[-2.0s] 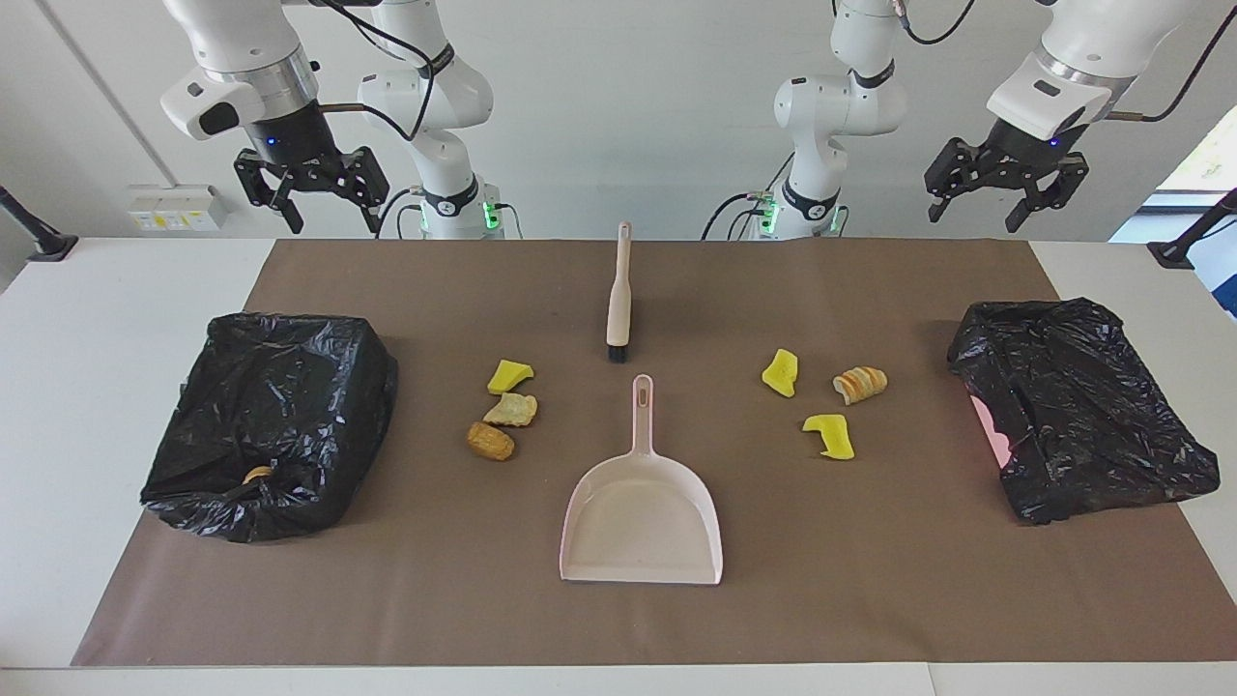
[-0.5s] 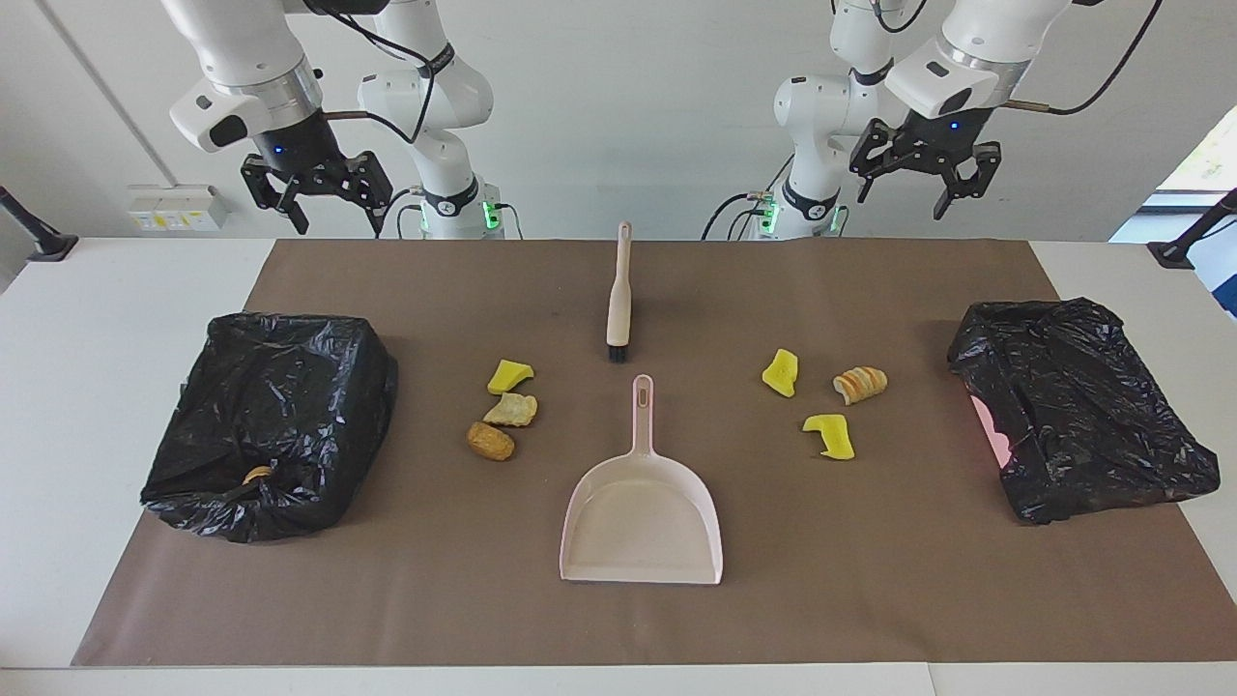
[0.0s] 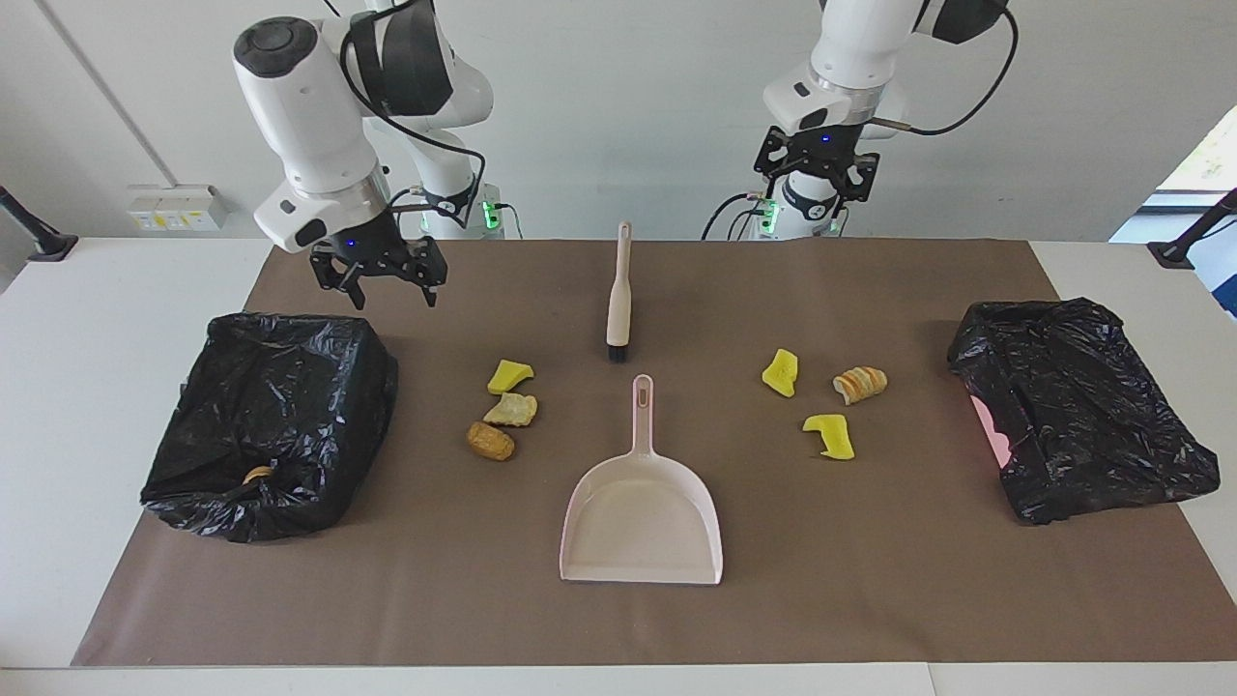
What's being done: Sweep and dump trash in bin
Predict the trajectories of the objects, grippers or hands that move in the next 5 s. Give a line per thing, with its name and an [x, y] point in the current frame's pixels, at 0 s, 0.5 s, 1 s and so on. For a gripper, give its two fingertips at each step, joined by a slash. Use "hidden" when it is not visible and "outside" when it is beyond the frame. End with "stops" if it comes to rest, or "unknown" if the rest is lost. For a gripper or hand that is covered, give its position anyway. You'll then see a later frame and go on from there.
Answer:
pink dustpan: [642, 507] [642, 507] [642, 507] [642, 507] [642, 507] [635, 508] [627, 515] [597, 471] [605, 417] [641, 392] [658, 389]
hand brush with black bristles: [620, 300] [620, 300] [620, 300] hidden hidden hidden [653, 288] [758, 300] [874, 338] [920, 353] [895, 341]
robot's left gripper: [770, 197]/[830, 214] [672, 204]/[724, 217] [606, 228]/[651, 237] [601, 249]/[645, 254] [608, 252]/[638, 255] [620, 254]/[632, 255] [647, 242]/[660, 243] [747, 238]/[762, 237] [850, 284]/[865, 282] [919, 302]/[933, 301] [871, 293]/[884, 290]
robot's right gripper: [366, 306]/[432, 304] [476, 380]/[535, 381] [554, 407]/[611, 410] [615, 436]/[671, 436] [607, 436]/[662, 436] [621, 440]/[642, 439] [595, 446]/[614, 442] [520, 418]/[537, 407] [536, 389]/[545, 374] [588, 377]/[592, 362] [601, 378]/[604, 363]

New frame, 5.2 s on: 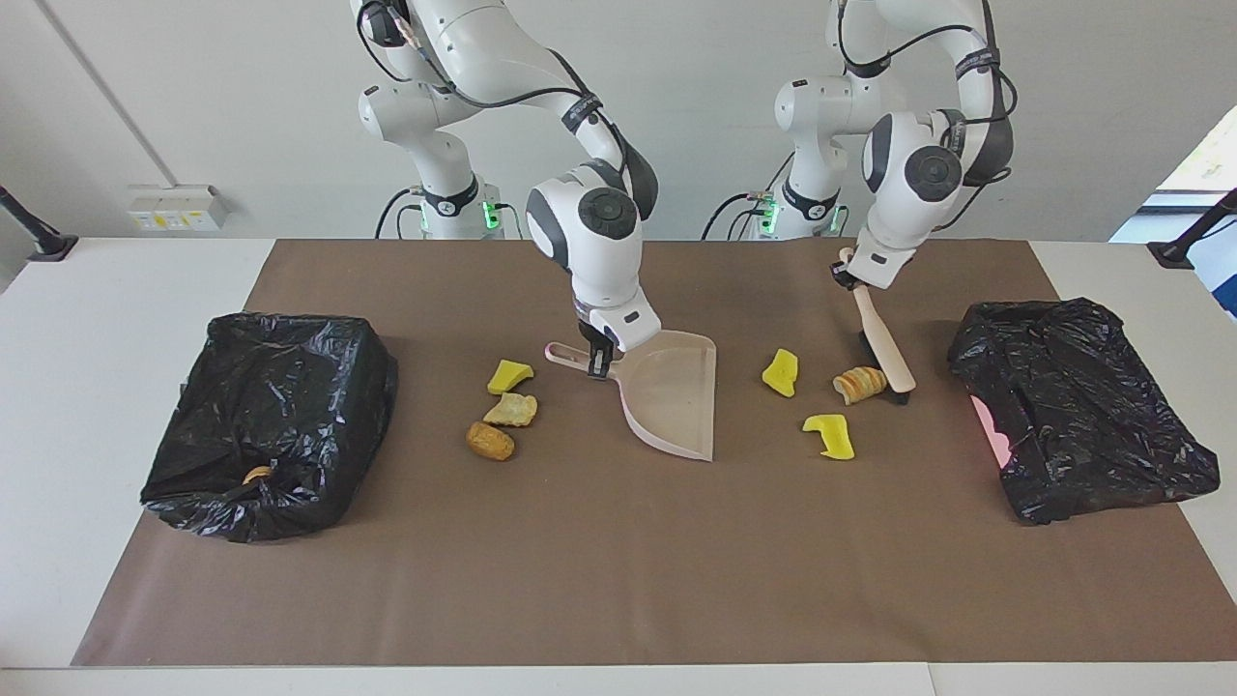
pink dustpan: [661, 389] [661, 389] [661, 389] [661, 389] [661, 389] [663, 391] [663, 391] [663, 391] [662, 391] [644, 395] [546, 388]
hand brush with black bristles: [879, 334] [823, 327] [736, 338] [696, 333] [807, 381] [881, 420] [822, 407] [731, 378] [737, 380] [772, 365] [727, 315]
yellow sponge chunk: [781, 371] [781, 371] [710, 394] [653, 396] [649, 396] [649, 396] [648, 396] [643, 395] [641, 399] [621, 403] [515, 391]
small striped croissant: [860, 383] [813, 388] [762, 418] [760, 420] [760, 420] [760, 420] [745, 413] [676, 383] [691, 393] [671, 398] [577, 392]
L-shaped yellow sponge piece: [831, 435] [831, 435] [831, 435] [831, 435] [831, 435] [827, 433] [787, 412] [674, 348] [656, 360] [641, 362] [551, 349]
robot's left gripper: [851, 287]/[865, 284] [786, 282]/[798, 278] [709, 289]/[722, 288] [687, 276]/[700, 278] [791, 322]/[805, 323] [873, 362]/[888, 362] [820, 352]/[834, 355] [730, 321]/[744, 325] [736, 325]/[749, 328] [763, 310]/[777, 311] [715, 266]/[729, 266]
robot's right gripper: [601, 378]/[604, 363] [599, 379]/[602, 365] [599, 380]/[602, 365] [599, 380]/[602, 365] [599, 380]/[602, 365] [600, 380]/[603, 365] [600, 380]/[603, 365] [600, 380]/[603, 365] [600, 380]/[603, 365] [585, 385]/[590, 370] [474, 358]/[485, 343]

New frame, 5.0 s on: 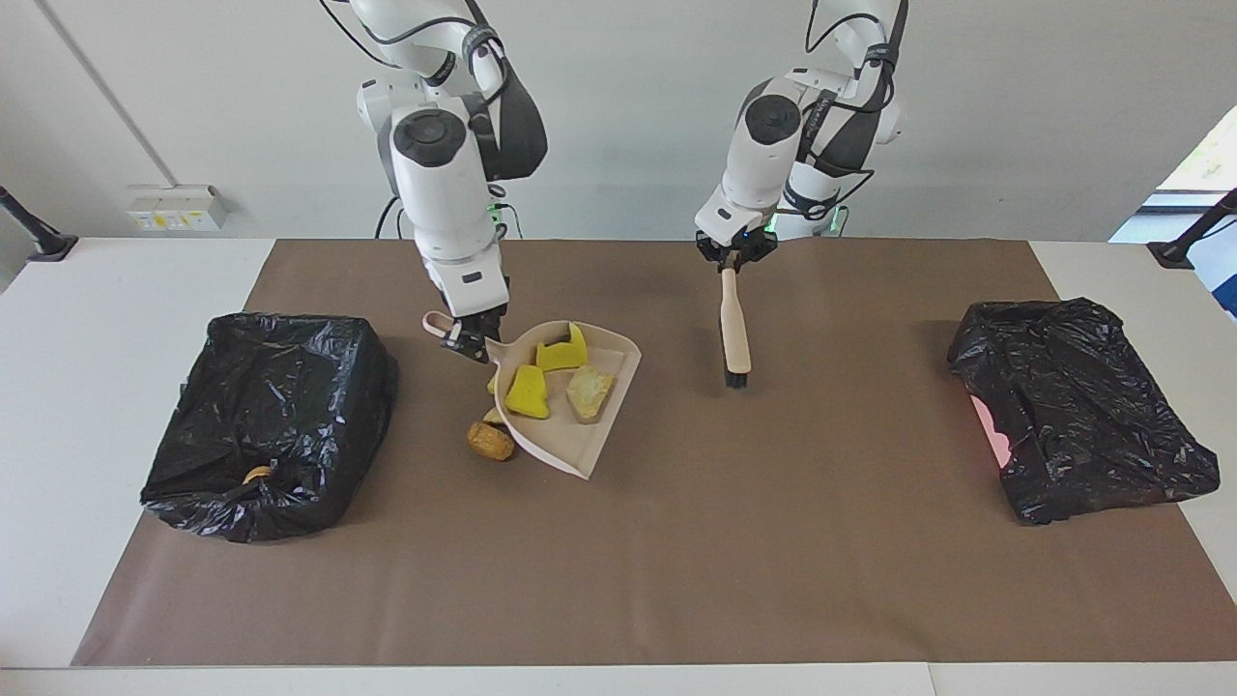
pink dustpan: [559, 389] [419, 378] [292, 369] [232, 367] [207, 371] [193, 376] [188, 368] [198, 340] [235, 305] [332, 309] [457, 344]
hand brush with black bristles: [733, 321] [685, 277] [663, 263] stops
yellow sponge chunk: [528, 392] [388, 379] [259, 370] [209, 372] [214, 384] [260, 399] [270, 421] [278, 410] [272, 404] stops
small striped croissant: [590, 392] [453, 382] [328, 371] [276, 369] [271, 375] [320, 372] stops
L-shaped yellow sponge piece: [562, 350] [436, 337] [313, 327] [255, 327] [239, 334] [234, 340] [272, 361] stops
robot's left gripper: [722, 272]/[735, 272] [662, 228]/[674, 227] [644, 217]/[657, 216] [645, 221]/[657, 220] [631, 228]/[672, 227] [676, 260]/[728, 264] [793, 276]/[858, 282] [893, 239]/[967, 244] [927, 225]/[1002, 231] [928, 215]/[1003, 220] [929, 212]/[1003, 217]
robot's right gripper: [488, 361]/[497, 345] [339, 342]/[353, 327] [197, 327]/[213, 312] [142, 338]/[153, 321] [124, 359]/[127, 339] [121, 362]/[120, 342] [123, 341]/[125, 321] [146, 301]/[150, 283] [172, 258]/[178, 241] [266, 251]/[277, 238] [387, 277]/[403, 267]

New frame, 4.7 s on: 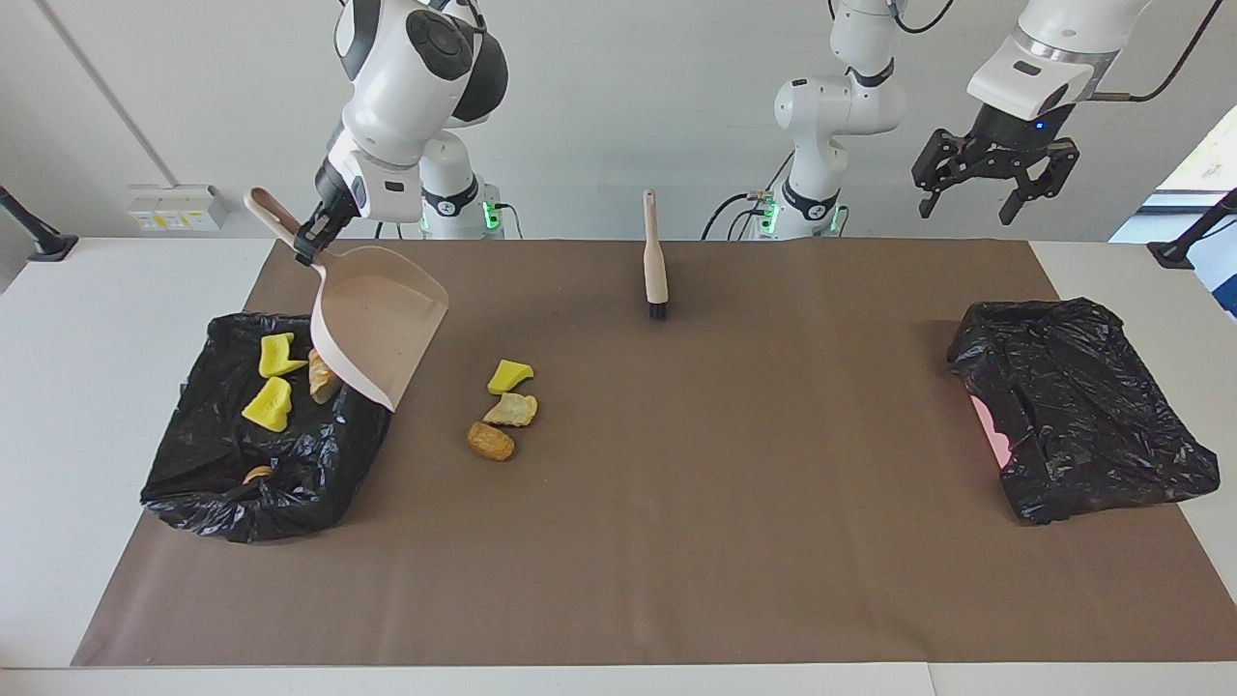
pink dustpan: [369, 315] [498, 357] [599, 415] [646, 456] [670, 476] stops
robot's left gripper: [929, 213]/[1004, 218] [928, 212]/[1003, 217] [948, 209]/[1021, 212] [942, 208]/[1015, 212] [939, 206]/[1012, 211] [933, 204]/[1007, 209] [899, 200]/[973, 208] [892, 200]/[966, 209] [778, 263]/[846, 276] [668, 336]/[725, 348] [648, 379]/[702, 388]
robot's right gripper: [305, 261]/[317, 248] [439, 290]/[457, 282] [578, 348]/[596, 345] [654, 404]/[673, 404] [660, 409]/[682, 409] [620, 371]/[676, 370] [604, 281]/[660, 280] [610, 226]/[657, 223] [623, 219]/[666, 216] [631, 218]/[665, 216] [642, 225]/[654, 224]

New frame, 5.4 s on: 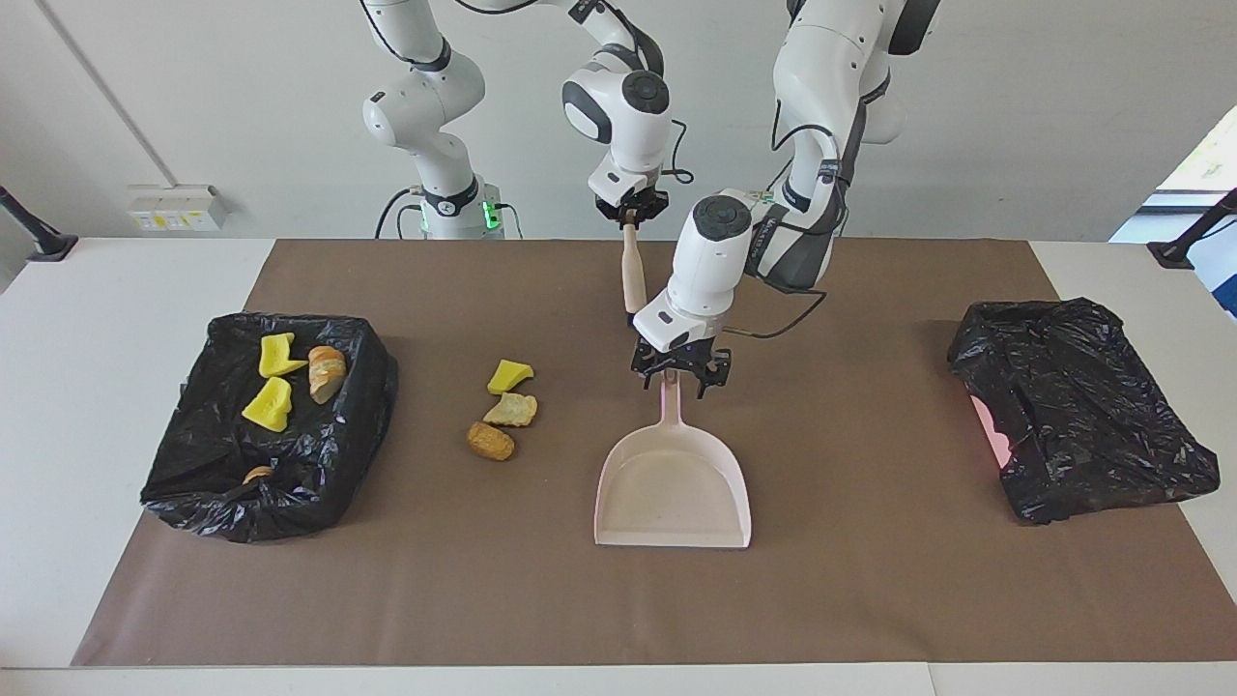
pink dustpan: [671, 476] [661, 477] [667, 461] [670, 422] [663, 387] [655, 368] stops
hand brush with black bristles: [632, 269] [541, 303] [465, 371] [447, 418] [508, 407] [573, 388] [595, 374] [510, 350] [449, 335] [516, 338] [596, 338]
yellow sponge wedge: [510, 375] [510, 375] [510, 375] [510, 375] [510, 375] [510, 375] [510, 375] [510, 375] [510, 375] [540, 371] [619, 371]
pale bread piece: [512, 408] [512, 408] [512, 408] [514, 406] [541, 393] [588, 368] [596, 356] [597, 360] [597, 361] [597, 362] [643, 369]
brown oval nugget: [491, 441] [491, 441] [491, 441] [500, 438] [541, 424] [611, 397] [663, 372] stops
robot's left gripper: [648, 386]/[699, 395] [667, 397]/[685, 400] [691, 382]/[708, 388] [729, 355]/[741, 367] [729, 342]/[738, 355] stops
robot's right gripper: [624, 227]/[636, 227] [537, 251]/[551, 252] [438, 313]/[454, 313] [418, 369]/[433, 368] [480, 358]/[493, 356] [558, 337]/[571, 334] [590, 325]/[603, 322] [498, 288]/[513, 287] [447, 276]/[462, 276] [513, 285]/[526, 285] [602, 290]/[615, 290]

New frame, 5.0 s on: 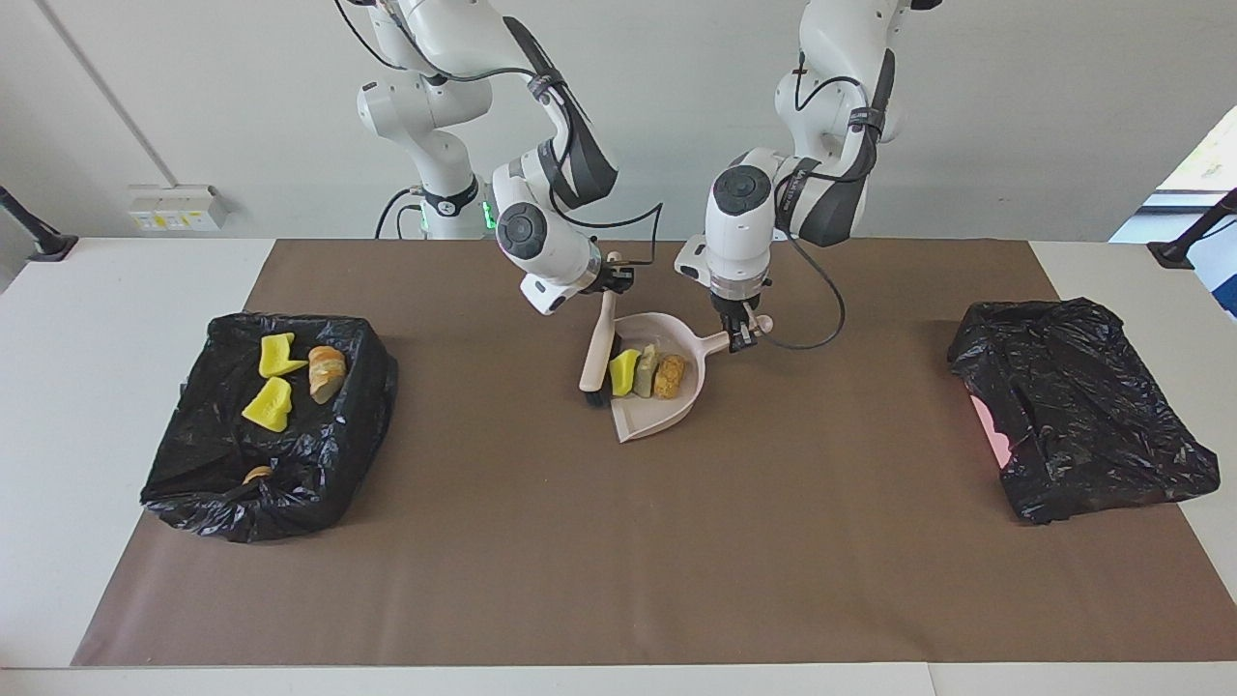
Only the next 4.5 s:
pink dustpan: [657, 371] [657, 371] [657, 371] [657, 371] [657, 371] [657, 371] [657, 371] [657, 371] [672, 374] [765, 372]
hand brush with black bristles: [599, 338] [605, 330] [594, 316] [618, 303] [582, 330] [570, 345] [599, 336] [591, 336] [570, 316] [580, 290]
yellow sponge wedge: [622, 371] [631, 367] [609, 365] [599, 373] [599, 373] [609, 370] [628, 363] [626, 362] [639, 364] [726, 360]
pale bread piece: [646, 369] [649, 372] [636, 371] [632, 371] [632, 371] [639, 370] [651, 367] [651, 367] [665, 369] [757, 367]
brown oval nugget: [669, 375] [678, 375] [678, 375] [678, 375] [678, 375] [678, 375] [679, 375] [680, 375] [693, 378] [790, 378]
robot's left gripper: [729, 337]/[735, 351] [730, 337]/[736, 351] [730, 337]/[736, 351] [730, 337]/[736, 351] [730, 337]/[736, 351] [730, 337]/[736, 351] [730, 337]/[736, 351] [730, 337]/[736, 351] [737, 340]/[743, 353] [853, 344]/[859, 359]
robot's right gripper: [606, 290]/[618, 289] [607, 282]/[620, 281] [578, 259]/[592, 259] [612, 251]/[626, 251] [586, 265]/[600, 264] [544, 300]/[557, 298] [585, 283]/[597, 280] [566, 284]/[578, 281] [555, 268]/[568, 266] [574, 232]/[587, 232]

